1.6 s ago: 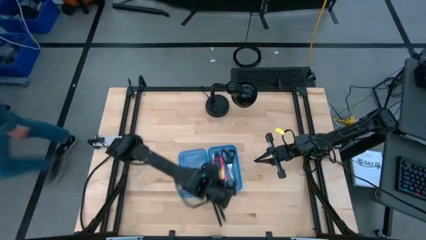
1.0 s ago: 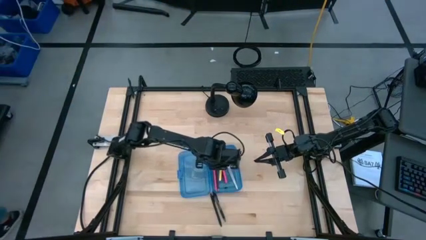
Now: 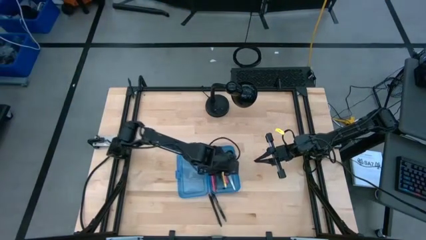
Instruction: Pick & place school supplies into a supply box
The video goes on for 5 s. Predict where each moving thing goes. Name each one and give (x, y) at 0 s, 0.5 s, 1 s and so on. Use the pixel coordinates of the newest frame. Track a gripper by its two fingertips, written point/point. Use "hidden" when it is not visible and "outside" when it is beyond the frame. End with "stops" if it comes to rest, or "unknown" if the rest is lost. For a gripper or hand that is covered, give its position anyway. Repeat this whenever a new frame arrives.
robot's left gripper: (222, 171)/(229, 172) (215, 177)/(216, 187) (192, 177)/(192, 178) (181, 175)/(181, 175) (177, 162)/(177, 163) (177, 158)/(177, 159) stops
robot's right gripper: (254, 160)/(254, 160) (254, 161)/(254, 161) (254, 161)/(254, 161) (253, 158)/(253, 158) (248, 158)/(248, 158) (226, 190)/(226, 190) (220, 200)/(220, 200) (211, 219)/(211, 219) (211, 214)/(212, 213) (214, 213)/(220, 208) (220, 208)/(224, 203)

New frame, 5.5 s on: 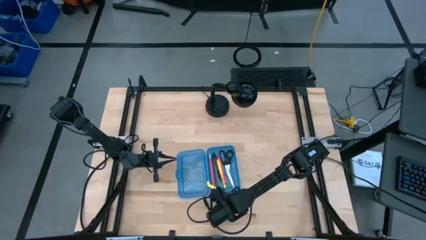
black pen: hidden (220, 212) (224, 211) (226, 209) hidden hidden hidden (227, 172) stops
robot's right gripper: (225, 207)/(229, 203) (242, 213)/(244, 211) (239, 212)/(240, 211) (232, 214)/(233, 213) (216, 200)/(217, 199) (219, 164)/(220, 163) (225, 170)/(226, 170) (229, 170)/(231, 170) (225, 171)/(231, 171) (222, 171)/(227, 169) (234, 158)/(235, 155)

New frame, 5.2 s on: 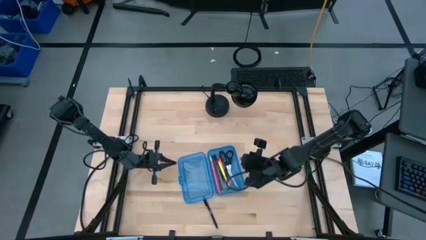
robot's left gripper: (177, 163)/(177, 164) (177, 163)/(177, 164) (176, 161)/(176, 162) (177, 170)/(177, 171) (189, 205)/(189, 206) (194, 209)/(194, 210) (193, 199)/(193, 200) (194, 191)/(194, 192) (190, 199)/(190, 200) (201, 208)/(201, 210) (216, 166)/(216, 167)
robot's right gripper: (240, 158)/(240, 158) (249, 147)/(249, 147) (250, 185)/(250, 185) (248, 186)/(248, 186) (249, 176)/(249, 176) (249, 176)/(249, 176) (248, 179)/(248, 179) (248, 179)/(248, 179) (250, 174)/(250, 174) (262, 168)/(262, 168) (268, 164)/(268, 164)

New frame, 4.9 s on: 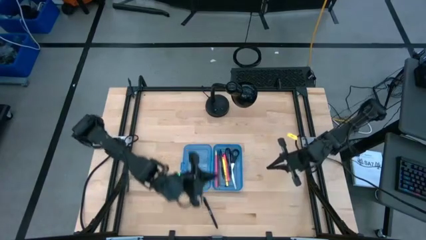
black pen: (210, 212) (210, 212) (210, 212) (210, 212) (210, 212) (210, 212) (210, 212) (210, 212) hidden hidden (232, 171)
robot's left gripper: (218, 177)/(218, 177) (183, 152)/(183, 152) (185, 164)/(185, 164) (207, 191)/(206, 192) (212, 200)/(205, 207) (215, 211)/(207, 216) (215, 211)/(208, 215) (211, 213)/(210, 214) (212, 208)/(211, 209) (215, 182)/(215, 182) (219, 173)/(219, 173)
robot's right gripper: (268, 168)/(268, 168) (274, 151)/(274, 151) (270, 150)/(270, 150) (267, 147)/(267, 147) (267, 147)/(267, 147) (266, 147)/(266, 147) (264, 149)/(264, 149) stops

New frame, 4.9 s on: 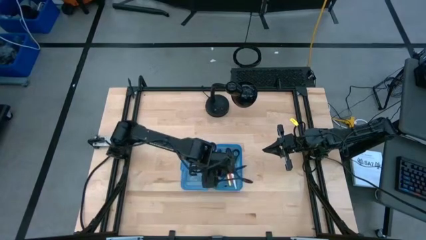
robot's left gripper: (218, 172)/(218, 172) (215, 194)/(215, 194) (208, 156)/(208, 156) (193, 143)/(193, 143) (189, 145)/(189, 147) stops
robot's right gripper: (263, 149)/(263, 149) (261, 151)/(261, 151) (253, 159)/(253, 159) (247, 163)/(247, 163) (237, 172)/(234, 165) (234, 175)/(230, 167) (234, 174)/(231, 167) (233, 176)/(230, 170) (231, 172)/(231, 171) (233, 167)/(232, 166) (228, 154)/(228, 153)

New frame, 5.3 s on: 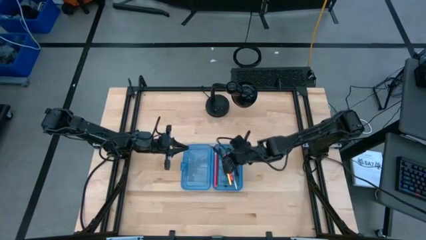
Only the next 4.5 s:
robot's left gripper: (189, 147)/(189, 148) (188, 149)/(188, 150) (187, 149)/(187, 151) (187, 150)/(187, 151) (186, 150)/(186, 151) (186, 151)/(186, 152) (187, 152)/(187, 154) (173, 140)/(173, 140) (153, 146)/(153, 146) (165, 148)/(165, 148)
robot's right gripper: (223, 157)/(223, 157) (227, 160)/(228, 160) (228, 165)/(228, 165) (221, 162)/(222, 162) (219, 160)/(221, 160) (216, 162)/(219, 161) (219, 152)/(220, 148) (251, 141)/(251, 140) (266, 138)/(266, 138) (270, 131)/(270, 131)

